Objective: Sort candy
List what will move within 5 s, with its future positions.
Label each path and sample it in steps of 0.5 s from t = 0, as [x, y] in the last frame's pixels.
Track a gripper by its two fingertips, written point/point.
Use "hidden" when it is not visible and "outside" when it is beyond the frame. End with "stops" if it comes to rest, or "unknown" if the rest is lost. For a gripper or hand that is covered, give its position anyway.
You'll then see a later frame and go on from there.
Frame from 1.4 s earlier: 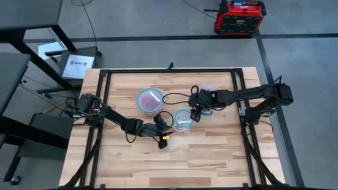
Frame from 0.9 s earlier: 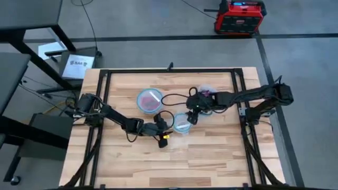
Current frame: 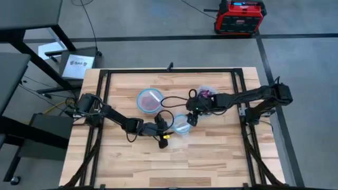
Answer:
left gripper: [174, 132]/[172, 128] [168, 131]/[167, 126] [163, 131]/[162, 125] [164, 132]/[162, 125] [168, 133]/[167, 126] [170, 130]/[169, 125] [170, 127]/[169, 122] [170, 124]/[169, 119] [171, 123]/[170, 118] [173, 123]/[173, 118] [176, 123]/[175, 117]
right gripper: [187, 119]/[186, 115] [181, 122]/[181, 117] [175, 124]/[175, 119] [172, 125]/[173, 122] [170, 127]/[171, 125] [170, 126]/[171, 124] [172, 123]/[173, 121] [175, 120]/[175, 118] [181, 121]/[181, 120] [188, 126]/[189, 124] [196, 131]/[196, 128]

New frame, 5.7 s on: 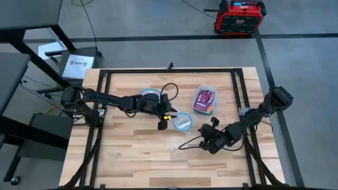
left gripper: [178, 117]/[178, 112] [181, 119]/[181, 115] [183, 122]/[184, 117] [186, 121]/[186, 117] [186, 120]/[186, 115] [177, 119]/[178, 115] [168, 116]/[168, 112] [166, 117]/[165, 113] [169, 118]/[168, 114] [174, 118]/[174, 114] [182, 118]/[182, 115]
right gripper: [198, 131]/[199, 129] [193, 128]/[194, 126] [189, 126]/[190, 124] [187, 125]/[188, 124] [187, 128]/[187, 127] [185, 126]/[185, 125] [176, 117]/[176, 116] [171, 117]/[171, 116] [171, 117]/[171, 116] [177, 117]/[177, 116] [187, 118]/[187, 116]

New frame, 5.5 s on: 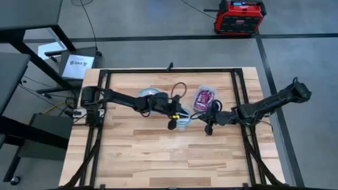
small round blue-rimmed lid: [182, 116] [182, 116] [183, 116] [183, 116] [183, 117] [184, 119] [184, 120] stops
small round clear container: [182, 117] [182, 117] [183, 117] [183, 117] [183, 118] [184, 120] [184, 121] stops
left gripper: [189, 118]/[189, 115] [189, 119]/[189, 116] [191, 119]/[191, 117] [191, 119]/[191, 117] [187, 119]/[187, 117] [181, 119]/[181, 117] [175, 118]/[175, 117] [175, 116]/[175, 114] [174, 111]/[174, 110] [177, 111]/[177, 110] [179, 116]/[179, 115]
right gripper: [197, 118]/[197, 117] [195, 118]/[195, 116] [193, 119]/[193, 117] [192, 119]/[192, 117] [189, 118]/[189, 116] [185, 117]/[185, 116] [180, 116]/[181, 115] [179, 117]/[179, 116] stops

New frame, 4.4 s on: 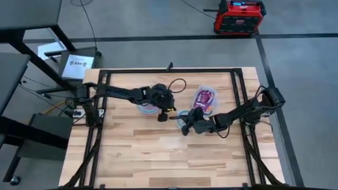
small round blue-rimmed lid: [185, 120] [186, 121] [187, 123] [187, 123] [187, 122] [187, 122] [187, 123] [187, 123] [188, 124] [185, 125] [180, 125]
small round clear container: [185, 121] [186, 122] [187, 124] [187, 124] [187, 123] [187, 123] [187, 124] [187, 124] [188, 125] [185, 126] [180, 126]
left gripper: [176, 110]/[176, 109] [178, 116]/[178, 115] [180, 118]/[180, 116] [181, 120]/[182, 119] [183, 123]/[184, 121] [185, 123]/[186, 121] [187, 121]/[188, 120] [190, 121]/[191, 120] [194, 124]/[194, 122] [194, 126]/[194, 124] [191, 127]/[191, 125]
right gripper: [178, 118]/[179, 116] [179, 119]/[180, 118] [180, 120]/[180, 119] [186, 125]/[186, 123] [192, 129]/[192, 127] [196, 128]/[196, 126] [198, 124]/[199, 122] [199, 122]/[200, 120] [198, 123]/[199, 121] [194, 126]/[195, 124] [190, 127]/[190, 126]

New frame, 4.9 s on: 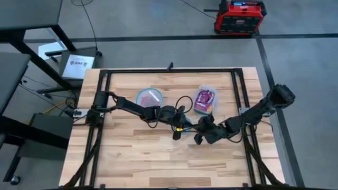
small round blue-rimmed lid: [183, 125] [171, 125] [158, 125] [159, 124] [170, 111] [175, 98] [180, 101] stops
small round clear container: [183, 126] [171, 126] [158, 126] [159, 125] [170, 112] [175, 99] [180, 102] stops
rectangular container of purple candy: [204, 100] [204, 100] [204, 100] [204, 100] [204, 100] [204, 100] [204, 100] [204, 100] [205, 98] [202, 104] [193, 118]
left gripper: [193, 127]/[193, 126] [183, 125]/[183, 123] [173, 122]/[173, 120] [148, 112]/[148, 111] [145, 114]/[145, 112] [145, 115]/[145, 114] [146, 116]/[146, 114] [149, 120]/[149, 118] stops
right gripper: [191, 127]/[191, 126] [185, 127]/[186, 125] [180, 126]/[180, 125] [160, 125]/[161, 122] [171, 113]/[172, 110] [178, 102]/[179, 98] [189, 113]/[191, 107] [199, 115]/[199, 109] [200, 113]/[200, 110] [202, 118]/[202, 116] [196, 129]/[197, 127]

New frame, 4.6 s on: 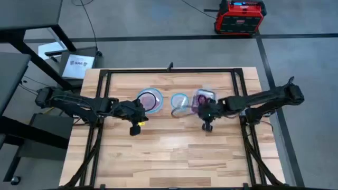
rectangular container of purple candy: [201, 105] [191, 121] [181, 138] [178, 142] stops
left gripper: [148, 120]/[148, 119] [148, 120]/[148, 119] [148, 120]/[148, 119] [153, 121]/[153, 119] [166, 127]/[167, 125] [169, 136]/[169, 134] [166, 143]/[166, 141] [156, 136]/[157, 133] [148, 130]/[148, 127] stops
right gripper: [202, 119]/[202, 117] [195, 132]/[195, 130] [187, 144]/[188, 142] [188, 148]/[189, 142] [187, 150]/[187, 142] [187, 146]/[186, 137] [188, 137]/[186, 128] [192, 124]/[190, 115] [196, 117]/[194, 109] [197, 116]/[197, 109] [199, 112]/[199, 109]

